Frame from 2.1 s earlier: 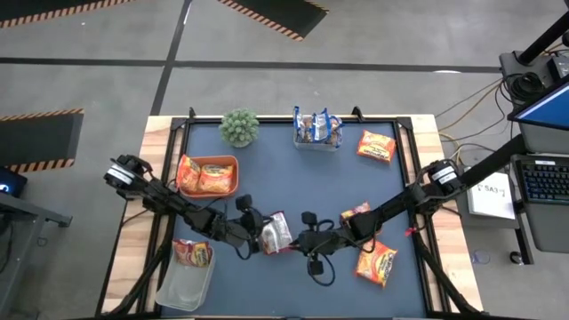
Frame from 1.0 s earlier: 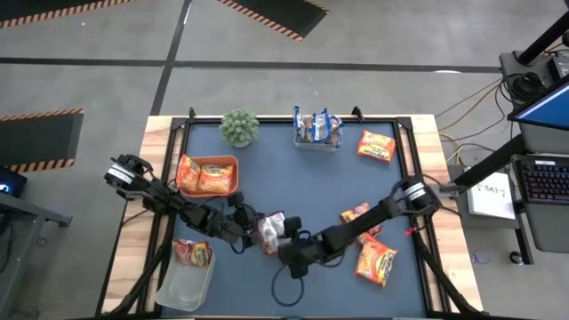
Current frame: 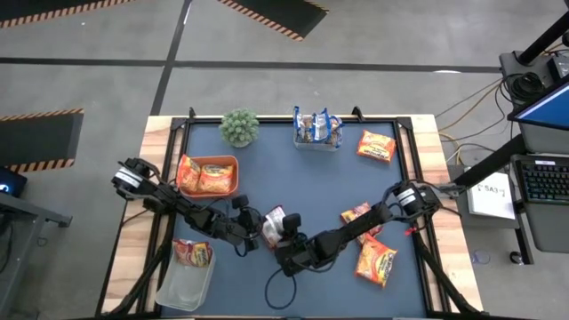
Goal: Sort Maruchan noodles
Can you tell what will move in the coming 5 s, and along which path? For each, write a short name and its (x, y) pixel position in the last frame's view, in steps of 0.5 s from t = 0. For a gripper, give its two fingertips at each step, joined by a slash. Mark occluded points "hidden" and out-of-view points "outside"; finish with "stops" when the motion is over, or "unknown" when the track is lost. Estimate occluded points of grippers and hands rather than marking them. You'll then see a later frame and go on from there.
dark red and white noodle packet: (274, 227) (271, 232) (269, 236) (269, 234) (269, 235) (268, 235) (269, 235) (260, 248) (228, 265) (215, 263) (202, 260)
robot's left gripper: (266, 220)/(266, 220) (266, 221)/(266, 221) (264, 229)/(264, 230) (265, 232)/(266, 246) (270, 230)/(272, 247) (269, 235)/(270, 239) (270, 237)/(270, 238) (261, 249)/(261, 250) (221, 262)/(221, 263) (194, 266)/(194, 266) (189, 264)/(189, 265)
robot's right gripper: (279, 237)/(279, 232) (279, 237)/(279, 237) (277, 238)/(277, 238) (275, 234)/(275, 234) (275, 235)/(275, 235) (271, 236)/(272, 234) (273, 235)/(274, 224) (301, 219)/(303, 205) stops

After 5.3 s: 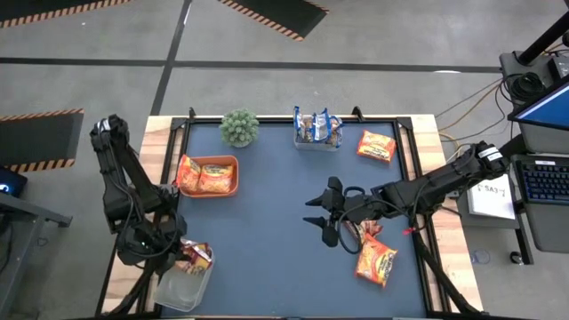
dark red and white noodle packet: (194, 259) (192, 261) (187, 271) (185, 279) (183, 287) stops
orange noodle packet: (376, 146) (376, 146) (376, 146) (376, 146) (376, 146) (376, 146) (376, 146) hidden hidden (352, 157) (339, 171)
robot's left gripper: (190, 258)/(190, 258) (188, 257)/(188, 261) (183, 252)/(184, 257) (181, 261)/(182, 265) (223, 267)/(223, 273) (250, 242)/(249, 247) (264, 225)/(263, 231) (261, 186)/(261, 191) (259, 181)/(260, 186) (261, 181)/(262, 186) (264, 184)/(265, 189)
robot's right gripper: (304, 218)/(306, 205) (304, 218)/(306, 205) (304, 218)/(306, 205) (304, 218)/(306, 205) (300, 220)/(302, 208) (323, 220)/(328, 210) (349, 191)/(355, 185) (368, 151)/(372, 148) (371, 148)/(371, 148) (357, 163)/(357, 163) (320, 179)/(320, 179)

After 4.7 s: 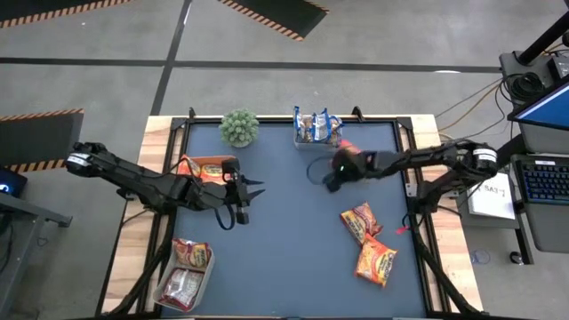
orange noodle packet: (352, 157) (333, 178) (332, 178) (314, 193) (304, 203) stops
robot's left gripper: (263, 183)/(264, 188) (266, 186)/(267, 191) (271, 190)/(272, 195) (272, 190)/(273, 195) (280, 204)/(280, 209) (292, 204)/(292, 209) (293, 204)/(293, 208) (290, 204)/(290, 208) stops
robot's right gripper: (336, 175)/(336, 175) (323, 172)/(323, 172) (330, 174)/(330, 174) (303, 187)/(303, 187) (318, 190)/(318, 190) (322, 190)/(322, 190) (316, 194)/(322, 190) (309, 197)/(319, 191) (306, 198)/(316, 191) (301, 200)/(310, 194) (309, 197)/(319, 190)

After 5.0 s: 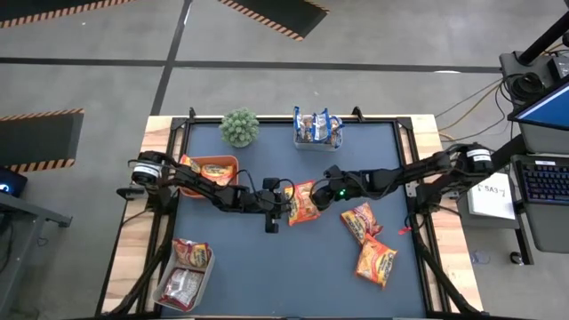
orange noodle packet: (301, 203) (300, 203) (300, 203) (297, 202) (295, 193) (293, 183) (293, 179) (293, 179) (292, 179) (278, 177) (244, 174)
robot's left gripper: (286, 206)/(286, 210) (287, 206)/(286, 210) (286, 206)/(286, 210) (282, 202)/(282, 206) (278, 202)/(277, 207) (266, 193)/(265, 199) (272, 177)/(273, 192) (284, 176)/(285, 191) (285, 180)/(285, 187) (281, 173)/(282, 179) (240, 158)/(244, 163)
robot's right gripper: (309, 197)/(319, 190) (304, 201)/(313, 195) (298, 203)/(304, 199) (298, 201)/(301, 198) (299, 198)/(300, 192) (298, 184)/(298, 175) (296, 185)/(297, 176) (296, 191)/(296, 182) (296, 191)/(296, 180) (298, 179)/(301, 161) (306, 176)/(309, 156)

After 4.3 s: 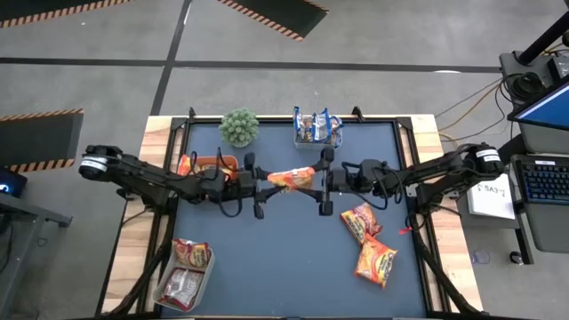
orange noodle packet: (292, 179) (258, 175) (224, 172) (200, 169) (216, 172) (222, 174) (228, 177) stops
robot's left gripper: (284, 175)/(285, 183) (262, 160)/(265, 166) (200, 157)/(206, 161) (195, 164)/(201, 167) (212, 170)/(218, 172) (214, 174)/(220, 176) (219, 176)/(227, 179) (225, 167)/(238, 171) (233, 157)/(245, 164) (261, 167)/(268, 182) (260, 177)/(264, 193)
robot's right gripper: (296, 188)/(296, 172) (304, 176)/(307, 156) (306, 176)/(309, 157) (305, 176)/(309, 157) (305, 176)/(309, 157) (305, 176)/(309, 157) (305, 177)/(309, 157) (305, 177)/(309, 157) (305, 177)/(309, 157) (305, 177)/(308, 159) (309, 207)/(313, 198)

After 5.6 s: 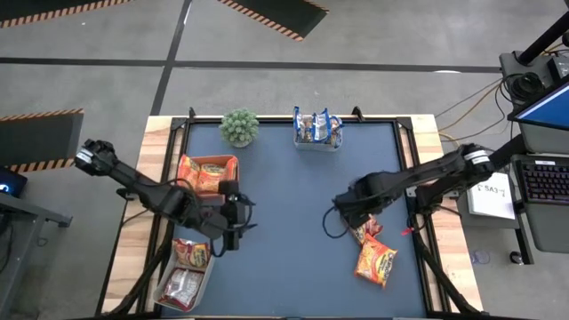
dark red and yellow noodle packet: (361, 223) (329, 223) (296, 222) (284, 222) (284, 222) (285, 223) (286, 223) (285, 223) stops
robot's left gripper: (256, 204)/(256, 221) (255, 206)/(256, 223) (256, 203)/(257, 220) (262, 209)/(262, 225) (267, 207)/(267, 221) (276, 218)/(276, 231) (278, 224)/(278, 238) (272, 224)/(273, 238) (269, 224)/(270, 237) stops
robot's right gripper: (366, 214)/(375, 207) (372, 224)/(373, 223) (319, 219)/(319, 219) (313, 222)/(313, 222) (298, 225)/(298, 225) (301, 236)/(301, 236) (304, 240)/(304, 240) (303, 227)/(303, 227) (305, 227)/(310, 221) (295, 231)/(302, 221) (287, 227)/(293, 219)

